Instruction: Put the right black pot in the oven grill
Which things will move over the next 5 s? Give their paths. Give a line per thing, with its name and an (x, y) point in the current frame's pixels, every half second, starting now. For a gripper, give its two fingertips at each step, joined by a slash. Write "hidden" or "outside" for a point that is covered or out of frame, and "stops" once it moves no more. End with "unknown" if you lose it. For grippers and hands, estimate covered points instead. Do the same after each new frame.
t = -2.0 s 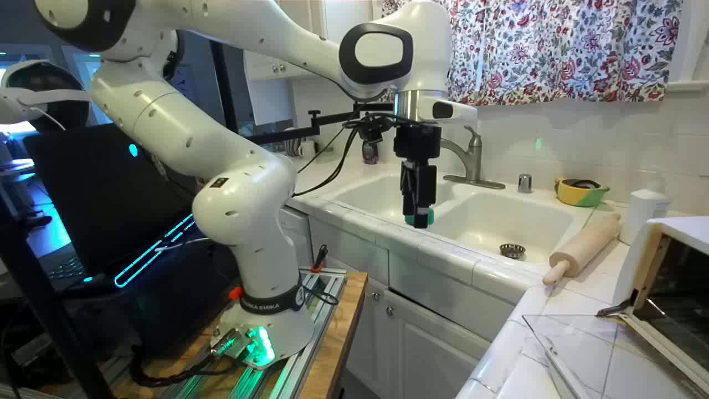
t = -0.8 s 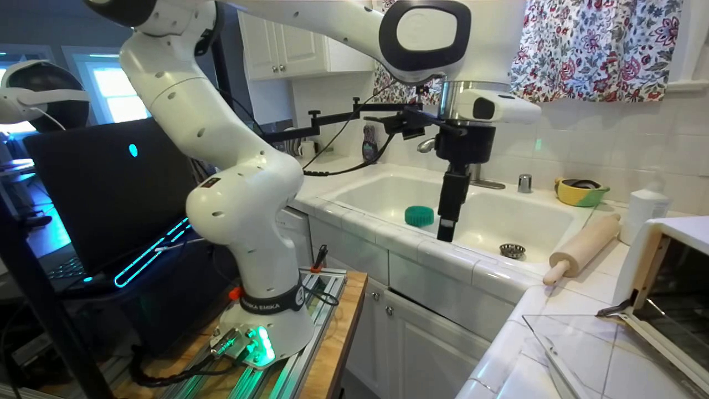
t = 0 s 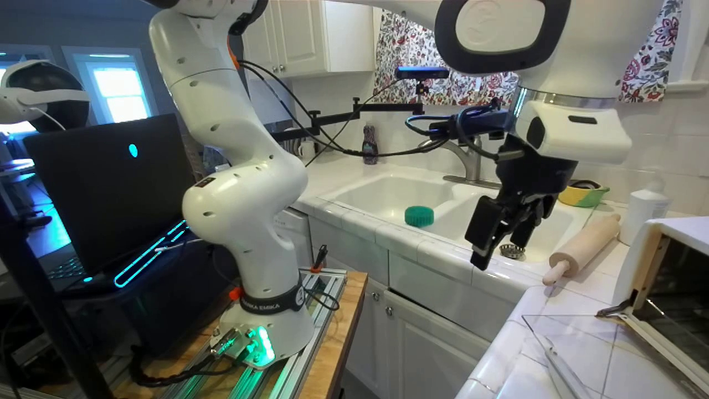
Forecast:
gripper: (479, 266)/(516, 247) (489, 280)/(549, 271) (519, 288)/(603, 291) (524, 332)/(640, 364) (514, 353)/outside (512, 351)/outside (538, 370)/outside outside outside outside outside

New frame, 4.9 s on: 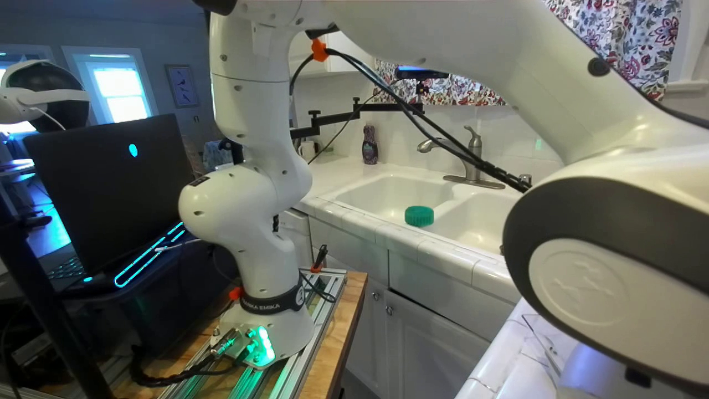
black pot with handle: hidden hidden hidden hidden hidden hidden hidden (533, 385) (537, 377) (562, 377) (607, 372)
gripper: outside outside outside outside outside outside outside (501, 371)/(524, 381) (492, 344)/(512, 349) (494, 346)/(514, 351) (533, 341)/(548, 340)

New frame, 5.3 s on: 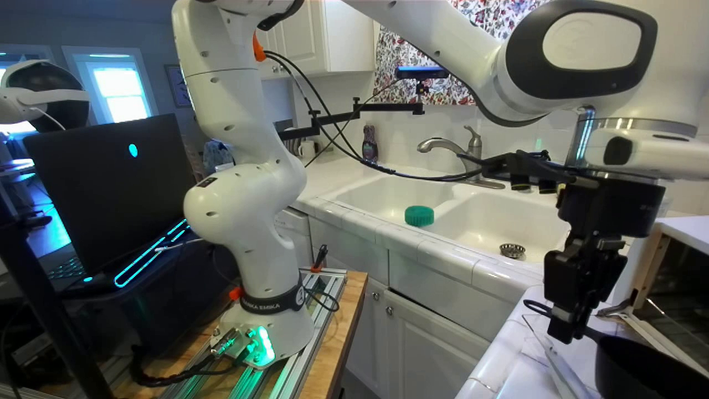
black pot with handle: (640, 367) (675, 352) (688, 341) (688, 338) (688, 335) (691, 331) stops
gripper: (560, 339)/(570, 336) (616, 339)/(614, 331) (648, 341)/(635, 331) (657, 339)/(640, 329) (646, 332)/(630, 321) (654, 326)/(637, 315) (673, 333)/(656, 321) (693, 328)/(675, 317) outside/(676, 310) outside/(646, 300) (660, 340)/(616, 307)

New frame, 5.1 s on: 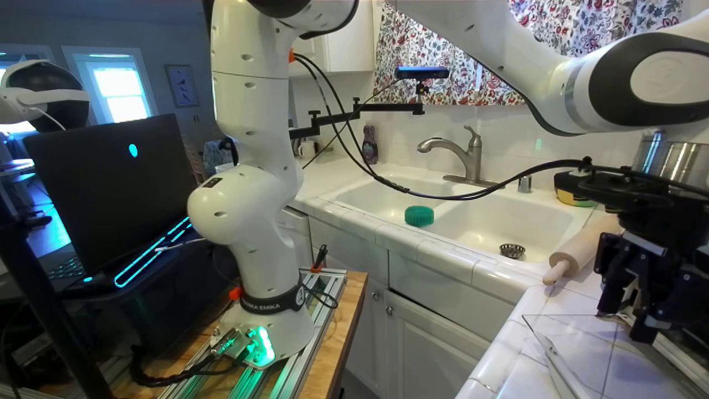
gripper: (642, 341)/(608, 313) (618, 334)/(612, 329) (639, 334)/(639, 333) (648, 335)/(647, 334) (660, 326)/(660, 326) (672, 321)/(672, 321) (670, 318)/(669, 318) (688, 317)/(688, 317) (695, 326)/(694, 326) (652, 338)/(651, 337) (585, 277)/(566, 262)

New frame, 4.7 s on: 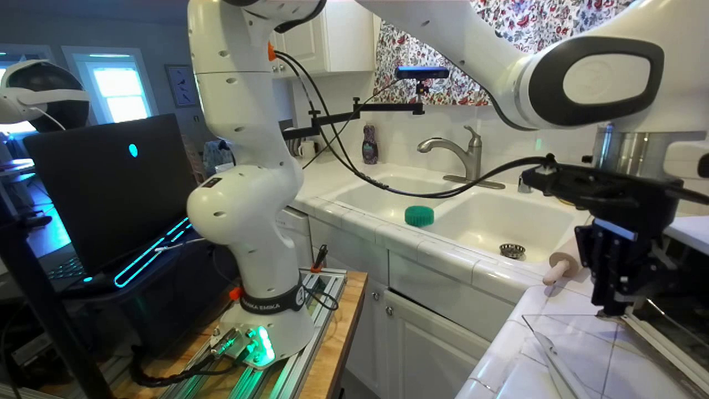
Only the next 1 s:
gripper: (613, 314)/(601, 306) (569, 245)/(551, 229) (569, 198)/(558, 185)

